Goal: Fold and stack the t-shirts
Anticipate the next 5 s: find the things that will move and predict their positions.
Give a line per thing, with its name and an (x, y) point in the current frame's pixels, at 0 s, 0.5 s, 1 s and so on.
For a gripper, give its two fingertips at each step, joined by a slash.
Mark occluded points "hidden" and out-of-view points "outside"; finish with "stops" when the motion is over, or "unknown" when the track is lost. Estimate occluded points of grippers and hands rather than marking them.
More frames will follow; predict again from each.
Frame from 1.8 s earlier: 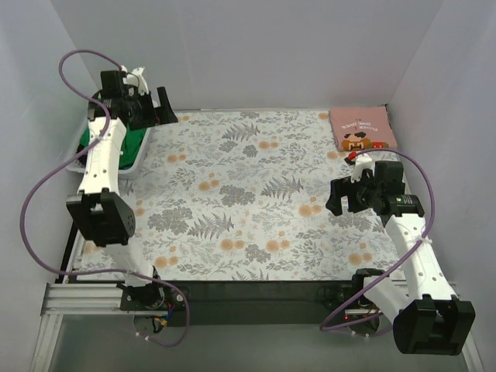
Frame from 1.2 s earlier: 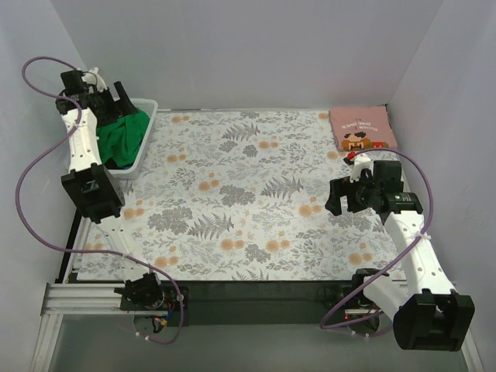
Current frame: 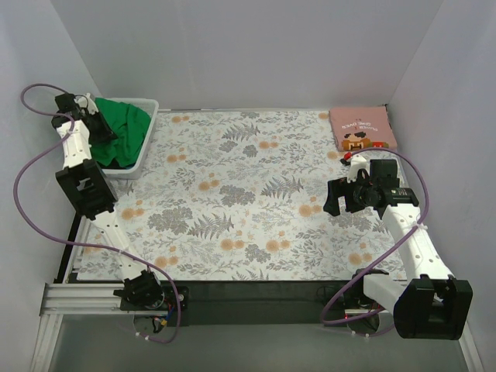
green t-shirt: (118, 133) (116, 107) (114, 77) (159, 123) (205, 182) (225, 208) (225, 208) (225, 208) (231, 206) (240, 203) (253, 206)
robot's left gripper: (116, 137)/(118, 136) (100, 96)/(102, 95) (97, 54)/(98, 53) (178, 75)/(180, 75) (195, 171)/(212, 174) (162, 182)/(175, 177) (127, 179)/(138, 169) (129, 183)/(140, 174) (133, 187)/(144, 180) (169, 192)/(181, 192) (205, 220)/(215, 226)
robot's right gripper: (325, 207)/(346, 201) (325, 207)/(346, 201) (325, 207)/(346, 201) (327, 205)/(349, 198) (322, 201)/(342, 192) (273, 211)/(281, 195) (201, 229)/(202, 216) (189, 237)/(191, 227) (194, 232)/(194, 232) (259, 156)/(259, 156) (333, 205)/(333, 205)

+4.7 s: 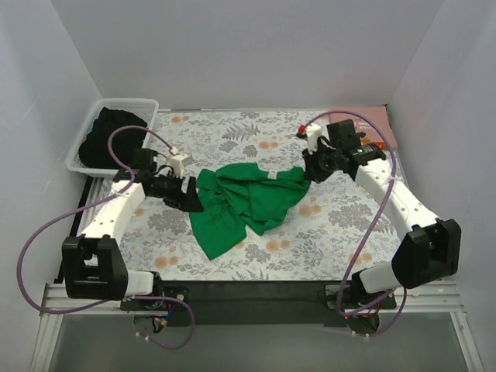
green t-shirt: (243, 202) (260, 209) (249, 202) (249, 204) (249, 204) (253, 202) (260, 201) stops
robot's left gripper: (190, 204)/(204, 209) (203, 216)/(209, 219) (184, 196)/(190, 198) (187, 194)/(199, 198) (186, 208)/(200, 211) (188, 213)/(193, 214) (188, 213)/(189, 213) (188, 213)/(190, 213) (188, 213)/(190, 214) (188, 213)/(190, 214) (184, 213)/(195, 217)
robot's right gripper: (304, 176)/(304, 176) (343, 206)/(343, 206) (340, 210)/(340, 210) (318, 182)/(323, 178) (279, 180)/(293, 170) (286, 178)/(286, 178) (314, 165)/(324, 161) (299, 172)/(304, 169) (292, 189)/(297, 186) (292, 191)/(296, 188) (298, 184)/(298, 184)

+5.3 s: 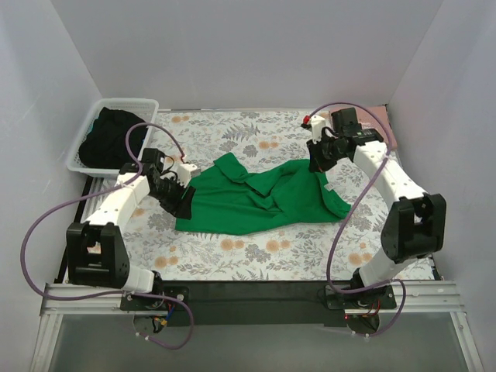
green t-shirt: (261, 198) (263, 198) (263, 198) (264, 197) (265, 196) (264, 196) (264, 197) (267, 195) (279, 174) (305, 150) (307, 180)
robot's left gripper: (184, 212)/(191, 218) (185, 227)/(186, 236) (183, 229)/(183, 235) (185, 224)/(186, 226) (185, 222)/(185, 223) (179, 218)/(182, 229) (181, 222)/(183, 233) (182, 222)/(182, 223) (189, 176)/(190, 178) (166, 131)/(168, 132) (142, 125)/(144, 127)
robot's right gripper: (309, 170)/(309, 170) (314, 190)/(314, 190) (316, 189)/(316, 189) (319, 179)/(319, 179) (322, 171)/(322, 171) (322, 172)/(322, 172) (321, 176)/(321, 176) (322, 176)/(322, 176) (343, 137)/(343, 137) (435, 82)/(435, 82) (480, 60)/(480, 60)

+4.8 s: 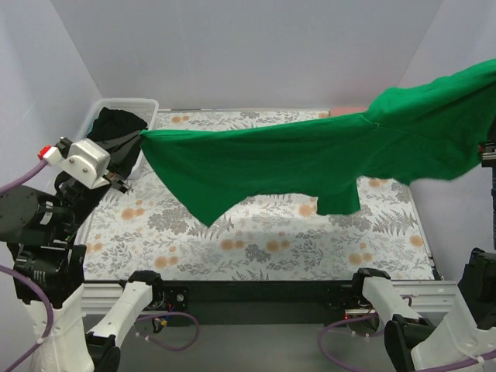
green t-shirt: (325, 150) (283, 219) (265, 227) (262, 208) (260, 198) (259, 196) (258, 198) stops
robot's left gripper: (141, 128)/(144, 130) (167, 154)/(169, 155) (181, 171)/(182, 172) (177, 158)/(178, 158) (178, 155)/(179, 155) (180, 146)/(181, 147) (172, 145)/(181, 147) (175, 205)/(181, 207) (172, 228)/(177, 230) (163, 240)/(168, 242) (215, 202)/(219, 214)
robot's right gripper: outside (386, 95)/(386, 95) (330, 135)/(330, 135) (323, 111)/(323, 111) (318, 110)/(318, 110) (321, 114)/(321, 114) (320, 120)/(329, 113) (329, 188)/(331, 186) (329, 209)/(330, 208) (332, 210)/(333, 209) (335, 207)/(338, 204)

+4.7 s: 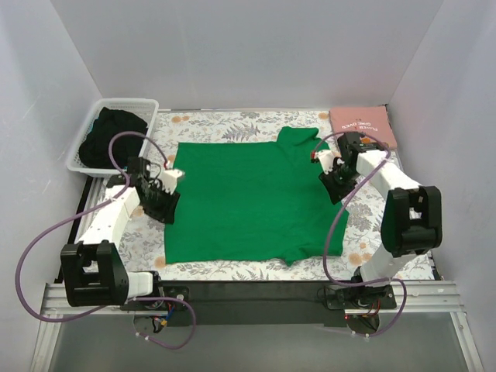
robot's left gripper: (167, 218)/(175, 222) (266, 239)/(262, 253) (288, 266)/(279, 274) (297, 265)/(289, 270) (302, 263)/(300, 264) (314, 244)/(313, 246) (280, 206)/(285, 211) (232, 192)/(242, 196) (196, 207)/(208, 209) (193, 216)/(203, 217) (191, 212)/(200, 211)
robot's right gripper: (333, 203)/(336, 200) (332, 223)/(335, 221) (327, 217)/(329, 216) (329, 219)/(331, 218) (332, 220)/(334, 219) (332, 220)/(334, 219) (340, 209)/(342, 207) (311, 237)/(312, 232) (292, 240)/(293, 238) (301, 258)/(301, 257) (303, 269)/(301, 263)

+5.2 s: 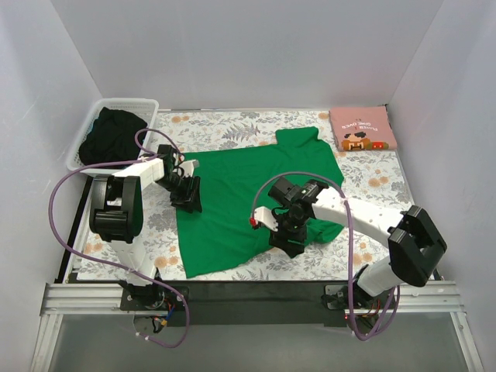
robot's left gripper: (191, 211)/(200, 211) (191, 210)/(200, 210) (190, 209)/(199, 209) (188, 205)/(198, 205) (181, 198)/(191, 197) (173, 196)/(183, 196) (172, 201)/(182, 201) (172, 181)/(183, 180) (174, 149)/(185, 148) stops
robot's right gripper: (291, 256)/(291, 240) (290, 257)/(292, 241) (289, 252)/(289, 252) (308, 288)/(308, 288) (309, 293)/(301, 275) (311, 215)/(319, 205) (316, 200)/(325, 191) (312, 170)/(322, 161) (307, 128)/(323, 122) (302, 117)/(317, 115) (299, 128)/(310, 127)

